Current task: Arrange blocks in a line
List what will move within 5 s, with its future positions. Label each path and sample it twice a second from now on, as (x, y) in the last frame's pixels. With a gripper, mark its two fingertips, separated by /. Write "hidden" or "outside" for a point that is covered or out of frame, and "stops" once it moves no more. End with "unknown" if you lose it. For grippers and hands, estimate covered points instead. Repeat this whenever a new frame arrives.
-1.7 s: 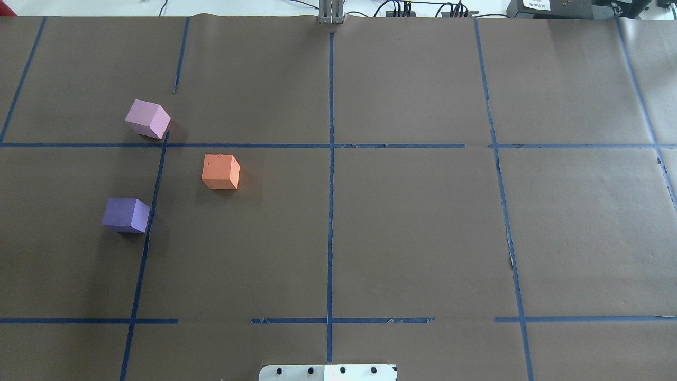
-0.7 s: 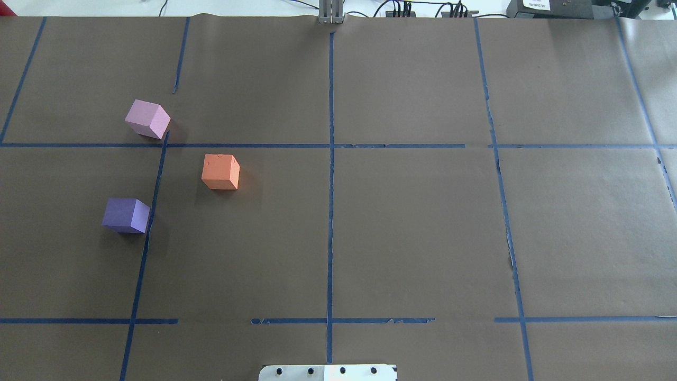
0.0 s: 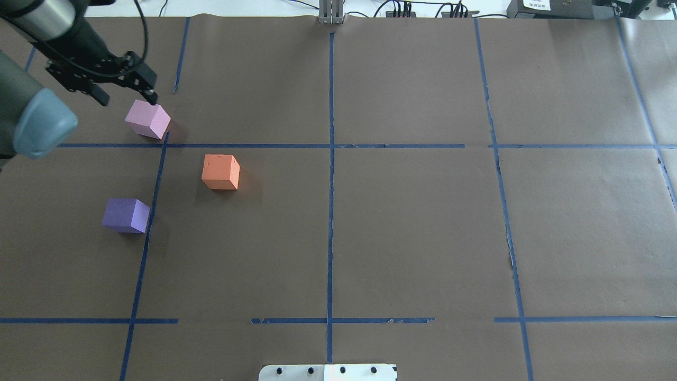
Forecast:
orange block: (221, 171) (221, 171) (221, 171) (221, 171) (221, 171) (221, 171) (222, 170) (207, 153) (170, 137) (130, 136) (129, 139)
robot's left gripper: (105, 101)/(149, 101) (179, 146)/(221, 143) (193, 162)/(233, 156) (198, 169)/(236, 162) (201, 174)/(239, 168) (204, 174)/(242, 168) (206, 173)/(242, 167) (201, 155)/(226, 152) (159, 125)/(189, 122) (109, 134)/(139, 135) (94, 147)/(121, 147)

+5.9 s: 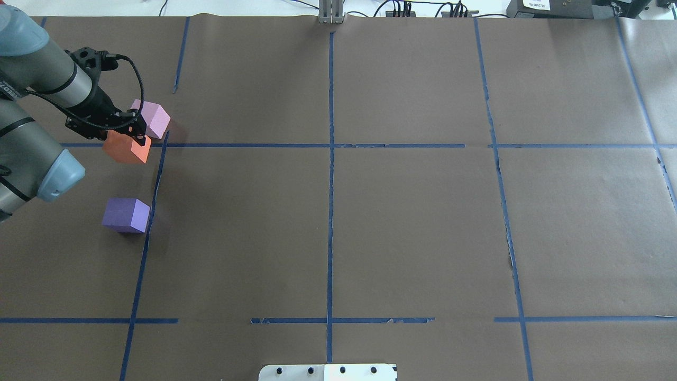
orange block: (127, 145) (126, 149) (130, 161) (135, 168) stops
robot's left gripper: (118, 146)/(142, 145) (118, 153)/(142, 151) (122, 163)/(146, 162) (126, 169)/(150, 168) (127, 169)/(155, 168) (122, 167)/(158, 165) (92, 134)/(131, 130) outside/(21, 93) outside outside outside

